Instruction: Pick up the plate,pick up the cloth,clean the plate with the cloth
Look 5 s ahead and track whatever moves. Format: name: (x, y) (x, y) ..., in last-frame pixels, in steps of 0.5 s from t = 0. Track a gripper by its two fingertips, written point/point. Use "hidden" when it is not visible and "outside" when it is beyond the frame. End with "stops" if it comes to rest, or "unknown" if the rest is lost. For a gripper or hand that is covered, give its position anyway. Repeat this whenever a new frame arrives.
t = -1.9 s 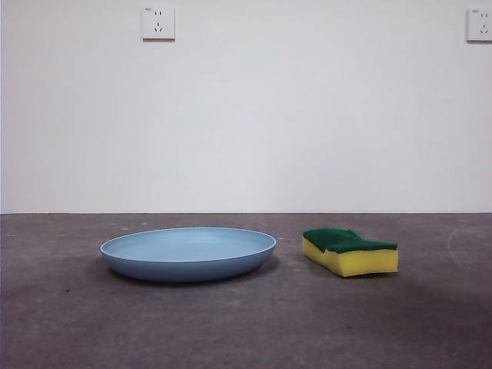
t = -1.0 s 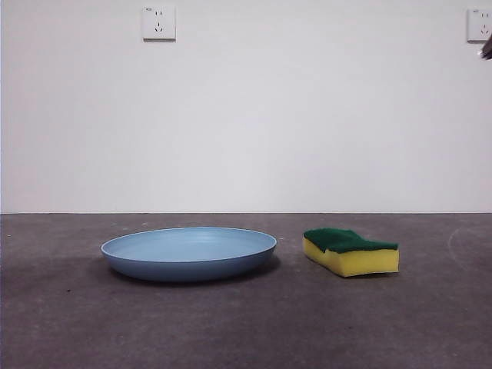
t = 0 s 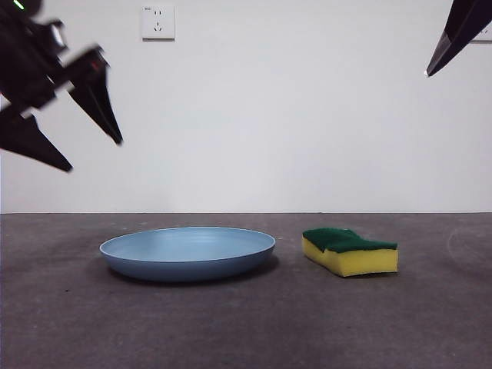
blue plate: (188, 254) (188, 254) (188, 252) (182, 201) (172, 151) (168, 151) (169, 151) (190, 148) (217, 148) (217, 155) (210, 157)
yellow and green sponge: (350, 252) (350, 252) (350, 252) (350, 252) (350, 252) (350, 252) (347, 245) (293, 114) (248, 109) (253, 157) (280, 152)
left gripper: (70, 169)/(120, 143) (87, 253)/(140, 242) (123, 256)/(132, 253) (116, 189)/(125, 187) (105, 129)/(114, 128) (102, 129)/(111, 128) (103, 129)/(111, 128) (121, 130)/(130, 128) (146, 129)/(154, 126) (143, 133)/(152, 130) (134, 138)/(143, 136)
right gripper: (427, 75)/(490, 95) (427, 75)/(490, 95) (425, 76)/(490, 96) (371, 102)/(433, 122) (318, 178)/(377, 189) (321, 252)/(381, 249) (342, 241)/(354, 237) (290, 106)/(301, 107) (247, 105)/(257, 105) (253, 155)/(262, 152) (277, 152)/(287, 147)

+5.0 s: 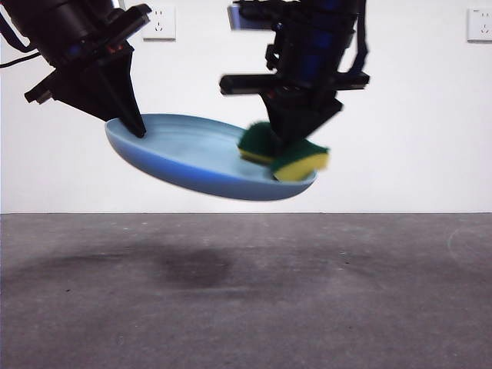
blue plate: (210, 158) (218, 148) (214, 156) (189, 171) (179, 241) (170, 252) stops
yellow and green sponge: (283, 152) (199, 145) (262, 151) (236, 97) (301, 2) (341, 52) (336, 206) (342, 249) (346, 250) stops
left gripper: (134, 138)/(142, 136) (147, 130)/(155, 127) (140, 136)/(149, 134) (122, 143)/(130, 142) (116, 221)/(125, 219) (79, 193)/(133, 190) (68, 45)/(131, 38) (45, 24)/(116, 12) (42, 30)/(114, 16) (66, 35)/(94, 27) (32, 35)/(34, 29)
right gripper: (281, 152)/(290, 148) (201, 141)/(213, 140) (261, 149)/(271, 146) (232, 94)/(241, 96) outside (347, 57)/(357, 56) (335, 199)/(345, 197) (325, 245)/(357, 241) (313, 188)/(371, 196) (344, 82)/(371, 86) (415, 62)/(420, 64)

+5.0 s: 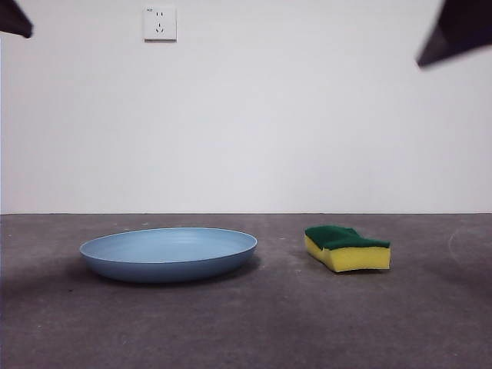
left gripper: (29, 35)/(31, 28) (14, 73)/(17, 66) outside outside outside outside outside outside outside outside outside
right gripper: (418, 64)/(423, 66) (428, 72)/(432, 77) (428, 72)/(432, 77) (428, 72)/(432, 77) (428, 72)/(432, 77) (465, 38)/(468, 43) outside outside outside outside outside

